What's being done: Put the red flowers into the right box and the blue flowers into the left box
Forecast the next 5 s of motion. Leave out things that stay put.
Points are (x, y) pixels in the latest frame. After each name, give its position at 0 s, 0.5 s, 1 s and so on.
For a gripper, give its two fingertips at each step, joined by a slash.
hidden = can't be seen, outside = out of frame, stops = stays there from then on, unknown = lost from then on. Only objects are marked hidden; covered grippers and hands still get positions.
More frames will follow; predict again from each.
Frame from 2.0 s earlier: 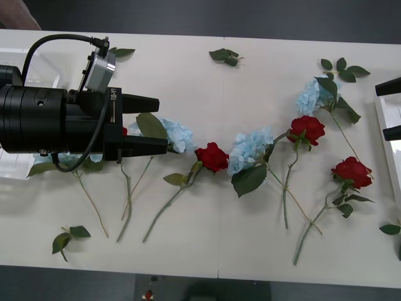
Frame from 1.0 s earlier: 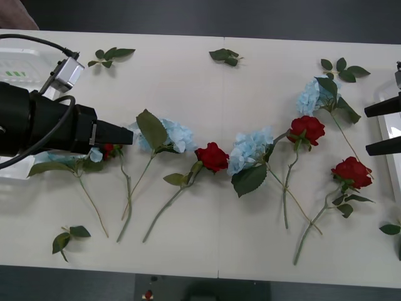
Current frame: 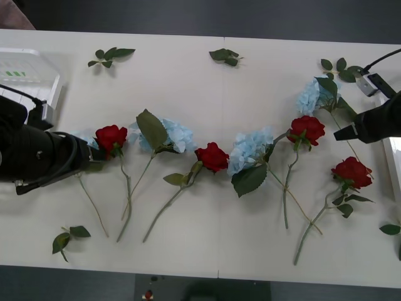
blue hydrangea: (75, 168) (75, 168) (75, 168) (75, 168) (76, 168) (75, 170) (69, 172) (51, 148) (20, 107) (2, 68) (9, 104)
blue hydrangea: (329, 109) (329, 109) (329, 109) (329, 109) (330, 107) (336, 96) (329, 71) (311, 45) (289, 25) (269, 8) (214, 8)
left gripper: (85, 159)/(105, 156) (68, 164)/(96, 165) (67, 170)/(96, 173) (66, 171)/(94, 172) (72, 175)/(95, 173) (76, 177)/(82, 178) (65, 177)/(69, 178) (51, 161)/(54, 162) outside outside outside
right gripper: (356, 125)/(334, 135) (345, 126)/(324, 129) (347, 122)/(325, 123) (347, 128)/(325, 131) (346, 127)/(333, 127) (344, 120)/(339, 120) (334, 100)/(330, 100) (313, 80)/(309, 78) (290, 46)/(287, 44) (264, 8)/(261, 4) (204, 4)/(200, 1)

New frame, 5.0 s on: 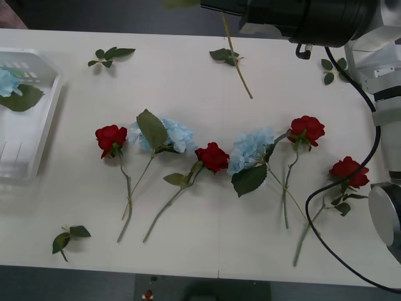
blue hydrangea: (214, 8) (203, 9) (203, 9) (204, 9) (204, 9) (204, 9) (203, 9) (200, 10) (191, 9) (99, 9) hidden
left gripper: outside (19, 75)/(41, 65) (92, 88)/(112, 78) (166, 100)/(183, 92) (230, 96)/(247, 89) (235, 76)/(252, 65) (234, 86)/(249, 79) (238, 84)/(245, 81) (226, 70)/(228, 68) (132, 57)/(134, 55) outside
right gripper: (204, 4)/(200, 1) (190, 6)/(187, 2) (190, 6)/(187, 2) (190, 6)/(187, 2) (190, 6)/(187, 2) (190, 6)/(187, 2) (190, 6)/(187, 2) (190, 7)/(186, 1) (190, 8)/(185, 0) (190, 9)/(185, 0) (214, 31)/(208, 23)

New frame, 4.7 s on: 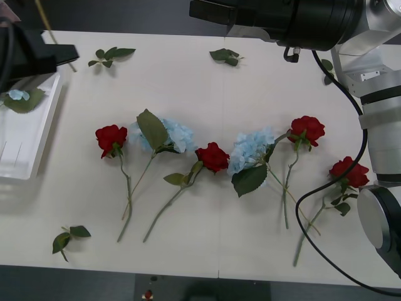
blue hydrangea: (41, 9) hidden hidden hidden (1, 128) (1, 128) (1, 128) hidden hidden hidden (1, 128)
left gripper: (75, 55)/(78, 52) outside outside outside outside outside (8, 140)/(21, 134) (51, 143)/(71, 140) (83, 147)/(108, 147) (99, 153)/(125, 155) (111, 158)/(137, 158)
right gripper: (190, 9)/(185, 0) (230, 46)/(223, 39) (269, 83)/(261, 78) (295, 120)/(271, 108) (324, 162)/(284, 141) (338, 185)/(300, 165) (347, 204)/(311, 186) (343, 209)/(309, 192) (340, 213)/(308, 196) (337, 214)/(306, 197) (332, 212)/(307, 199)

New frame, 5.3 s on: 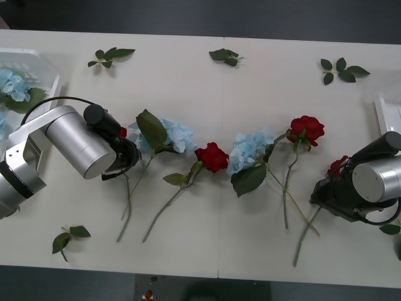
blue hydrangea: (261, 166) (261, 166) (267, 164) (272, 161) stops
red rose: (116, 166) (116, 166) (117, 166) (118, 167) (112, 151) (126, 108) (158, 68) (191, 28) (245, 13) (314, 15) (342, 16)
red rose with leaves: (338, 195) (341, 195) hidden hidden hidden hidden hidden (399, 119) stops
left gripper: (114, 160)/(140, 156) (114, 161)/(139, 157) (119, 164)/(134, 162) (123, 166)/(129, 166) (119, 149)/(123, 149) outside outside outside outside outside outside
right gripper: (327, 208)/(311, 201) (326, 205)/(321, 203) outside outside outside outside outside outside outside (399, 67)/(400, 50) (377, 60)/(395, 49)

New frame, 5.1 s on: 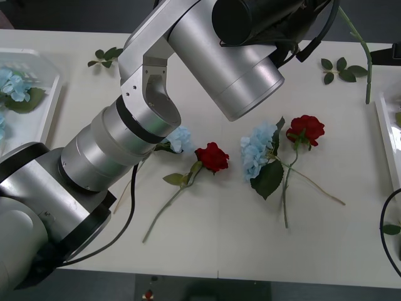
red rose: (342, 16) (342, 16) (342, 16) (346, 15) (350, 15) (365, 28) (388, 49) hidden hidden hidden hidden
left gripper: outside outside outside outside outside outside (202, 8)/(219, 0) (167, 74)/(182, 65) (140, 129)/(154, 126) (134, 152)/(150, 153) (136, 163)/(156, 167)
right gripper: (370, 58)/(393, 49) (338, 54)/(360, 34) (326, 47)/(337, 36) (330, 45)/(335, 39) (335, 45)/(339, 40) outside outside outside outside outside outside

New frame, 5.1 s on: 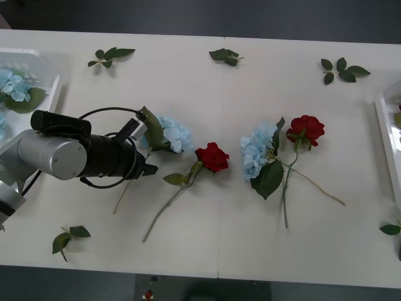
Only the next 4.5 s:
blue hydrangea: (155, 145) (155, 145) (132, 109) (59, 77) (11, 91) (11, 117) (16, 127) (15, 127) hidden hidden
red rose: (301, 155) (301, 155) (301, 155) (301, 155) (301, 155) (301, 155) (301, 155) (307, 157) (342, 145) (383, 129)
left gripper: (137, 165)/(157, 169) (139, 165)/(154, 170) (117, 134)/(125, 136) outside outside outside outside (13, 75)/(33, 66) (70, 108)/(92, 102) (142, 149)/(165, 147)
right gripper: outside (400, 135)/(383, 114) (373, 146)/(342, 124) (343, 159)/(307, 138) (329, 166)/(295, 149) (316, 167)/(288, 153) (302, 164)/(284, 156) (301, 162)/(294, 159) (338, 146)/(333, 144) (384, 127)/(379, 125)

